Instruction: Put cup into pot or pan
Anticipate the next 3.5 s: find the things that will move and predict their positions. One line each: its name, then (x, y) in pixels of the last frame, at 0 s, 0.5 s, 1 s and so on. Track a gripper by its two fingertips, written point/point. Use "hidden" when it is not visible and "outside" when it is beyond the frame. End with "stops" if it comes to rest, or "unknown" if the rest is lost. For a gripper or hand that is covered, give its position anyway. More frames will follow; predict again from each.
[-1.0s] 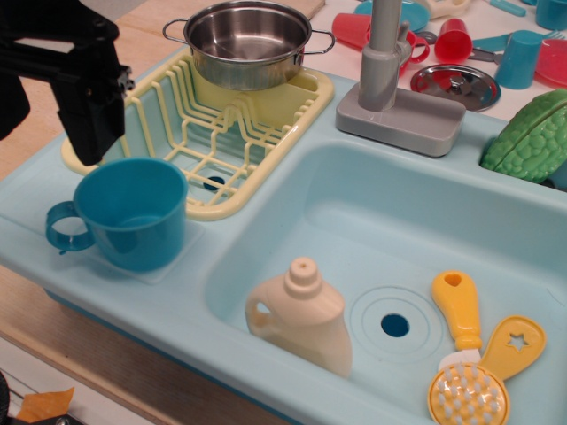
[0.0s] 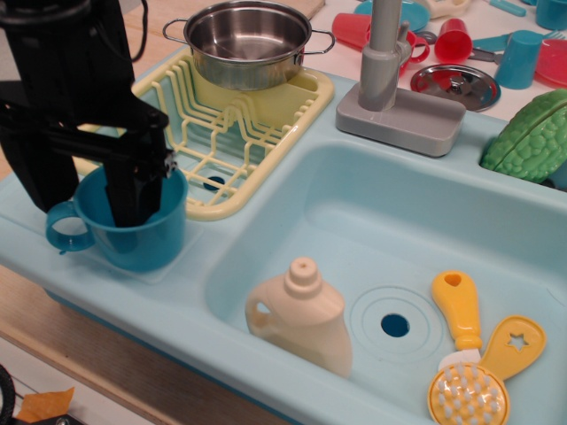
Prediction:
blue cup with handle: (127, 215) (145, 206) (194, 131) (230, 66) (267, 2) (250, 22) (251, 26) (252, 27)
black robot gripper: (56, 209)/(135, 225) (92, 213)/(126, 214) (142, 129)/(169, 131) outside outside outside outside outside

